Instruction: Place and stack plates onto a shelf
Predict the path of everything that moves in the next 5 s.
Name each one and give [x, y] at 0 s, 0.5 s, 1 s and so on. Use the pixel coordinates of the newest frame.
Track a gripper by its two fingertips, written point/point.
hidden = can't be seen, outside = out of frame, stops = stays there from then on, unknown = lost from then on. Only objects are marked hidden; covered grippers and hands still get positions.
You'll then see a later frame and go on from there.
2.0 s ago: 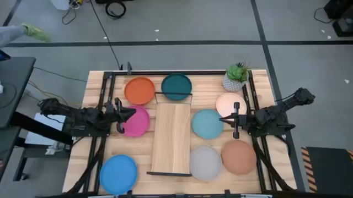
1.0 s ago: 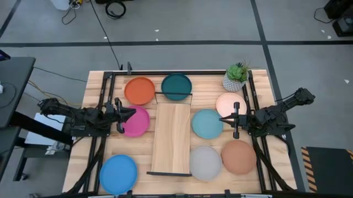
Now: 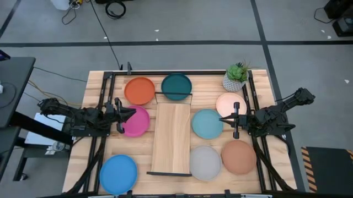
robot's left gripper: [136, 110]/[136, 111] [136, 110]/[136, 111] [136, 109]/[136, 110] [137, 115]/[137, 116] [137, 115]/[137, 116] [136, 110]/[136, 111] [136, 108]/[136, 110] [138, 116]/[138, 120] [142, 118]/[142, 122] stops
robot's right gripper: [219, 119]/[219, 119] [219, 119]/[219, 119] [219, 119]/[219, 119] [219, 118]/[219, 117] [220, 112]/[220, 111] [216, 114]/[217, 113] [215, 132]/[215, 128] [211, 136]/[210, 129] [217, 139]/[215, 132] stops

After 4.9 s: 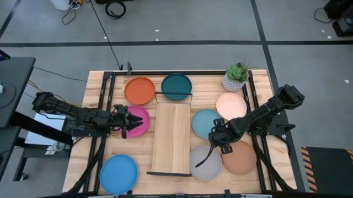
light teal plate: [207, 124] [207, 124] [209, 121] [198, 121] [179, 116] [173, 114] stops
magenta plate: [134, 121] [134, 121] [134, 121] [134, 121] [134, 121] [134, 121] [134, 121] [134, 121] [134, 121] [142, 127] [153, 135]
robot's left gripper: [143, 119]/[143, 123] [143, 119]/[143, 123] [143, 119]/[143, 122] [142, 116]/[143, 119] [141, 115]/[142, 118] [139, 118]/[140, 121] [141, 128]/[142, 132] [138, 134]/[140, 140] [136, 133]/[136, 138] [132, 135]/[132, 135] [138, 141]/[138, 141]
robot's right gripper: [219, 142]/[217, 135] [218, 139]/[217, 134] [218, 136]/[218, 136] [209, 134]/[209, 134] [188, 130]/[188, 129] [183, 127]/[182, 126] [187, 127]/[185, 123] [203, 131]/[201, 127] [204, 133]/[203, 129] [205, 133]/[204, 129] [208, 131]/[207, 127]

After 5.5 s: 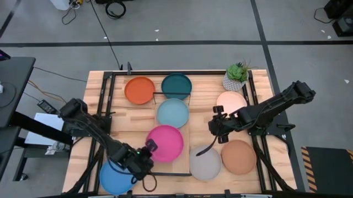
magenta plate: [164, 144] [169, 147] stops
orange plate: [140, 91] [140, 91] [140, 91] [140, 91] [139, 91] [137, 91] [135, 91] [136, 94] [149, 110] [163, 125] [172, 138]
robot's left gripper: [151, 154]/[151, 155] [155, 156]/[154, 157] [151, 153]/[149, 155] [144, 125]/[144, 126] [139, 106]/[140, 107] [139, 102]/[139, 107] [135, 104]/[135, 104] [132, 104]/[132, 104] [140, 99]/[140, 99] [152, 129]/[152, 129] [158, 156]/[158, 156]

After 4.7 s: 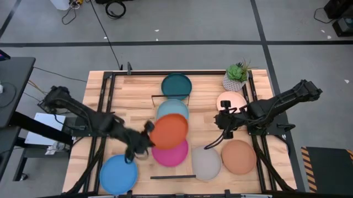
orange plate: [169, 131] [175, 143] [172, 146] [171, 146] [171, 146] [170, 146] [170, 146] [168, 151] stops
robot's left gripper: [155, 145]/[155, 145] [160, 156]/[160, 156] [157, 158]/[157, 158] [155, 154]/[153, 158] [152, 151]/[150, 155] [159, 142]/[159, 146] [166, 156]/[165, 160] [167, 166]/[165, 170] [163, 146]/[162, 150] [155, 129]/[156, 132] [156, 131]/[157, 135]
robot's right gripper: [215, 122]/[214, 118] [211, 123]/[211, 119] [211, 123]/[210, 119] [211, 124]/[211, 120] [209, 124]/[209, 120] [206, 122]/[206, 118] stops

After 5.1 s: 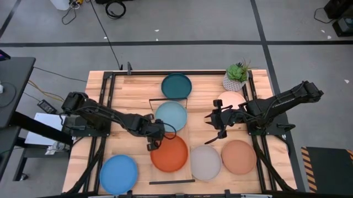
blue plate: [119, 174] [119, 174] [119, 174] [118, 175] [118, 174] [116, 168] [131, 163] [150, 159] [169, 156] stops
robot's left gripper: [157, 133]/[157, 136] [136, 143]/[136, 147] [133, 153]/[133, 155] [129, 156]/[129, 161] [124, 155]/[123, 158] [118, 150]/[118, 150] [123, 139]/[123, 139] [146, 136]/[146, 136] [155, 144]/[156, 145] [150, 137]/[152, 141] [147, 123]/[148, 128]

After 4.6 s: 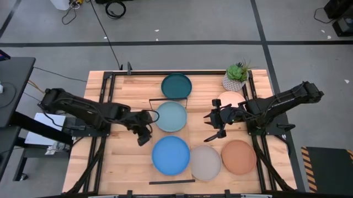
dark teal plate: [176, 86] [176, 86] [176, 86] [176, 86] [176, 86] [177, 86] [180, 86] [185, 86] [191, 88] [196, 91] [200, 92]
robot's left gripper: [150, 133]/[151, 137] [146, 121]/[148, 126] [137, 117]/[139, 122] [133, 113]/[135, 117] [134, 114]/[136, 117] [132, 113]/[134, 115] [132, 117]/[134, 119] stops
robot's right gripper: [205, 122]/[204, 118] [205, 122]/[205, 117] [208, 124]/[207, 120] [209, 111]/[210, 107] [197, 98]/[197, 94] [192, 89]/[193, 86] [189, 84]/[192, 79] [192, 82]/[196, 77] [195, 84]/[197, 82] [197, 81]/[197, 81] [206, 80]/[206, 80]

